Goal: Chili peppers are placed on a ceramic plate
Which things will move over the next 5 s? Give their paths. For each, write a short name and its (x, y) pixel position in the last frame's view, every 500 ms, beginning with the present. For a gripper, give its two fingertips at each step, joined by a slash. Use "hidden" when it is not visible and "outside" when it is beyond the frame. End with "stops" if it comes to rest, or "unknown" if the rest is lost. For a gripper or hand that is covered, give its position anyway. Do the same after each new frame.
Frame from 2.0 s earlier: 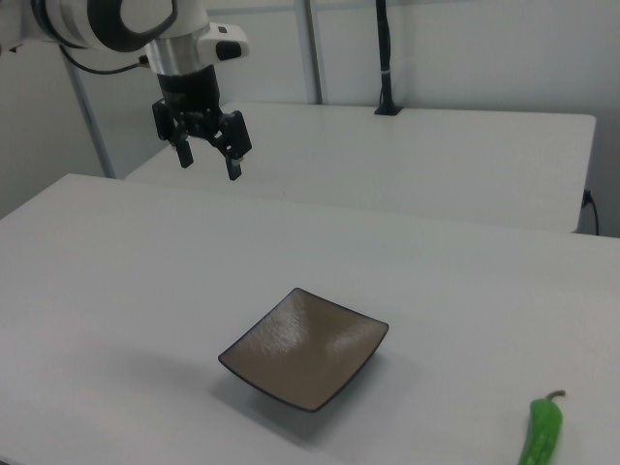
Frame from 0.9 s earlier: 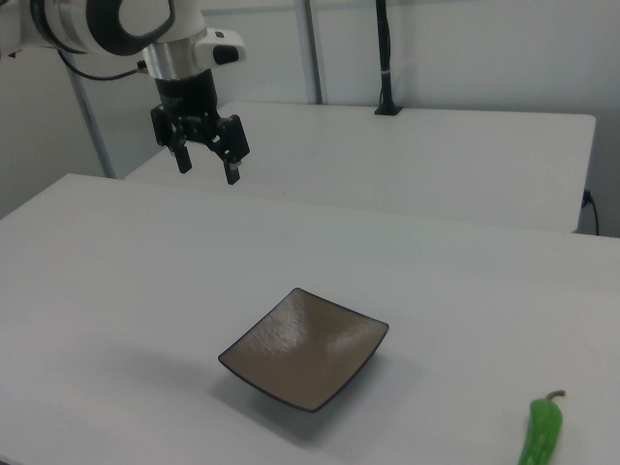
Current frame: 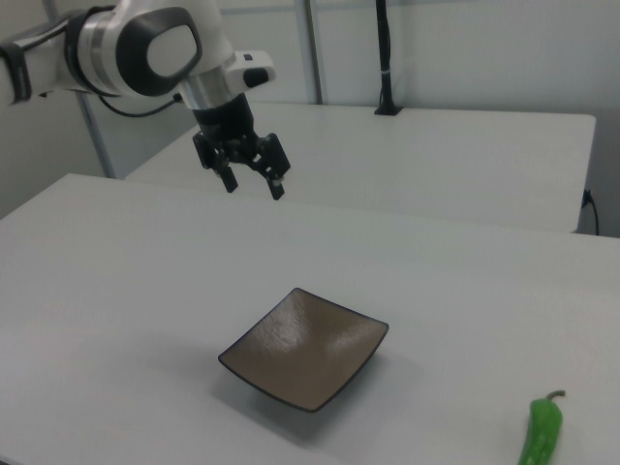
gripper: (279, 197)/(237, 191) (342, 216)/(300, 209) (405, 246)/(363, 238) (460, 289)/(416, 275) (509, 348)/(459, 332) (529, 385)/(472, 366) (544, 423)/(483, 400) (554, 444)/(492, 420) (567, 460)/(504, 434) (573, 459)/(519, 436) (557, 456)/(535, 446)

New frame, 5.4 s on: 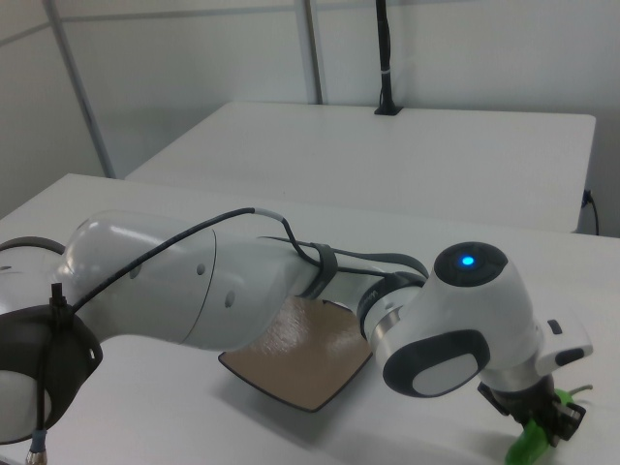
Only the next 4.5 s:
green chili pepper: (542, 426) (506, 381) (441, 342) (376, 316) (338, 318) (333, 332) (329, 345) stops
gripper: (559, 445)/(537, 436) (526, 395)/(506, 386) (454, 340)/(436, 330) (388, 327)/(370, 316) (338, 322)/(319, 312) (339, 326)/(294, 302) (319, 298)/(275, 272) (284, 262)/(240, 242) (235, 236)/(195, 223) (217, 231)/(178, 219)

